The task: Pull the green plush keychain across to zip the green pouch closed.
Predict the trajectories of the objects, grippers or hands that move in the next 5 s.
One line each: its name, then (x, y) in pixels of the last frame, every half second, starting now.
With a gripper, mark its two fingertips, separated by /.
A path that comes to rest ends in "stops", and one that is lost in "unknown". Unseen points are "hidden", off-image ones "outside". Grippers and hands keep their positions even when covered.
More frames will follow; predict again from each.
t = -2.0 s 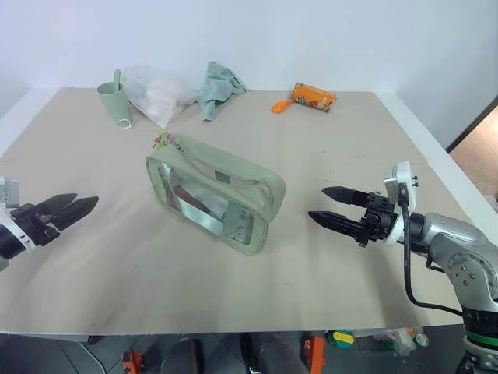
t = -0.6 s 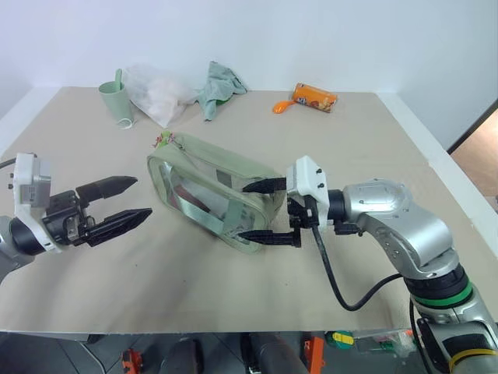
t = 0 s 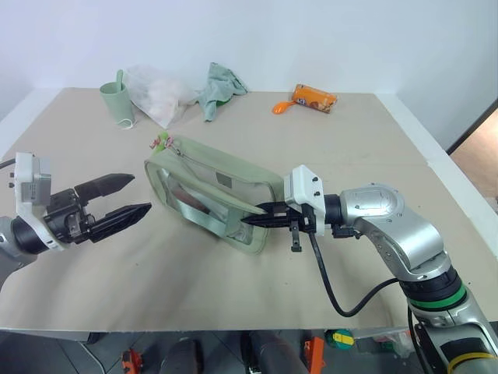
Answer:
green pouch with clear window: (214, 192) (226, 187) (226, 191) stops
green plush keychain: (162, 143) (156, 167) (156, 167) (159, 167) (161, 168) (162, 168) (161, 168) (161, 168) (162, 158) (176, 131) (201, 149)
left gripper: (135, 176)/(152, 204) (95, 143)/(110, 163) (102, 147)/(116, 168) (128, 156)/(139, 181) (147, 162)/(156, 189) (160, 156)/(167, 185) (132, 164)/(150, 170) (146, 171)/(160, 173) (157, 160)/(161, 161) (166, 127)/(171, 130) (185, 142)/(195, 151)
right gripper: (251, 208)/(240, 220) (279, 178)/(273, 189) (271, 180)/(263, 210) (270, 178)/(271, 206) (284, 181)/(282, 202) (294, 188)/(290, 194) stops

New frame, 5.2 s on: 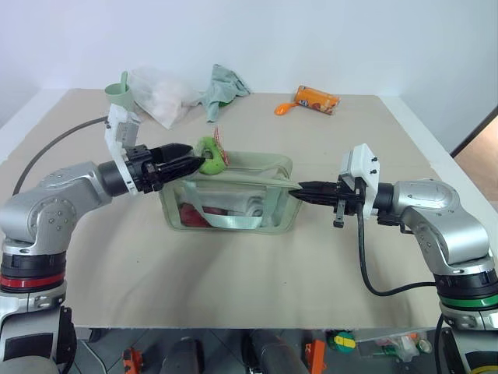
green pouch with clear window: (228, 192) (228, 192) (228, 192) (229, 192) (233, 192) (237, 193) (240, 193) (240, 193) (242, 193) (245, 193) (247, 193)
green plush keychain: (211, 156) (210, 157) (209, 157) (210, 156) (213, 156) (217, 158) (220, 158) (220, 159) (251, 153) (303, 150) (311, 170)
left gripper: (193, 147)/(205, 159) (170, 163)/(182, 173) (163, 193)/(173, 202) (173, 187)/(177, 189) (176, 187)/(180, 189) (180, 188)/(184, 191) (183, 190)/(187, 192) (184, 190)/(188, 192) (184, 190)/(188, 192) (185, 190)/(190, 193) (184, 188)/(193, 194)
right gripper: (292, 186)/(288, 192) (291, 186)/(288, 192) (291, 186)/(287, 192) (293, 182)/(288, 197) (276, 164)/(268, 199) (234, 144)/(228, 189) (218, 148)/(215, 185) (219, 161)/(218, 178) (254, 154)/(251, 164) (307, 142)/(301, 153) (321, 153)/(310, 173)

